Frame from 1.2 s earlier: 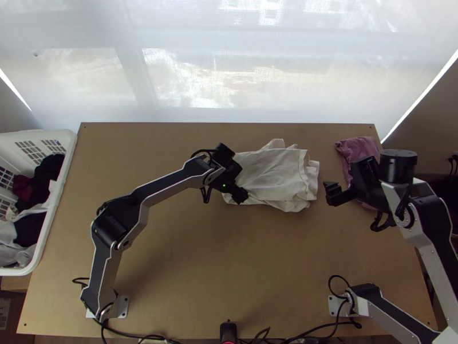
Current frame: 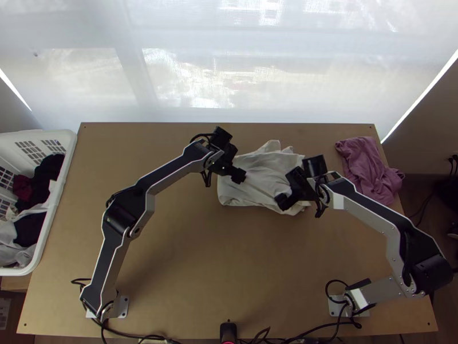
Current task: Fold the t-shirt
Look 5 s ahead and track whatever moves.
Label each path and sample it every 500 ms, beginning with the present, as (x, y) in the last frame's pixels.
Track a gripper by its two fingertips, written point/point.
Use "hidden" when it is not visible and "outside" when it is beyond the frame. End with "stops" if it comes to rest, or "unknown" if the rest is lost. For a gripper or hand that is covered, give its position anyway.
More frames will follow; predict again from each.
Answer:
white t-shirt: (266, 178) (266, 178) (266, 178) (266, 178) (266, 178) (269, 175) (275, 168) (292, 153) (346, 132) (372, 134) (372, 149)
robot's left gripper: (229, 171)/(244, 180) (224, 167)/(240, 176) (225, 164)/(241, 174) (225, 171)/(241, 181) (226, 172)/(241, 182) (225, 171)/(240, 181) (224, 171)/(240, 181) (215, 165)/(233, 174) (198, 162)/(216, 170) (178, 168)/(197, 176) (162, 174)/(182, 180)
robot's right gripper: (273, 199)/(290, 185) (273, 185)/(291, 170) (266, 201)/(278, 178) (258, 212)/(266, 187) (256, 211)/(261, 187) (257, 197)/(262, 174) (265, 174)/(266, 171) (285, 144)/(287, 142) (347, 119)/(351, 117) (409, 123)/(413, 122) (397, 138)/(400, 137)

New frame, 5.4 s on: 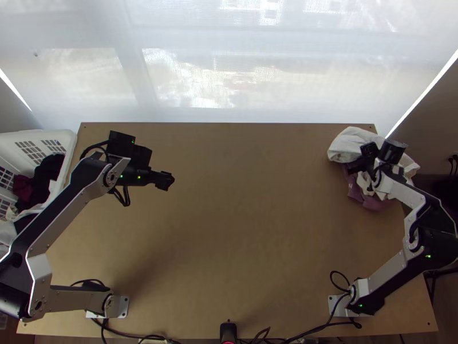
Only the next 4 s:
robot's left gripper: (155, 176)/(175, 182) (152, 177)/(173, 182) (150, 181)/(171, 186) (144, 184)/(165, 189) (136, 177)/(159, 184) (97, 183)/(126, 189) (78, 206)/(109, 207) (84, 217)/(112, 215) (85, 218)/(112, 216)
robot's right gripper: (365, 151)/(368, 150) (352, 164)/(373, 158) (356, 134)/(383, 129) (345, 162)/(368, 159) (357, 139)/(384, 137) (346, 155)/(376, 155) (334, 203)/(365, 199) (332, 211)/(361, 209) (332, 211)/(361, 209)

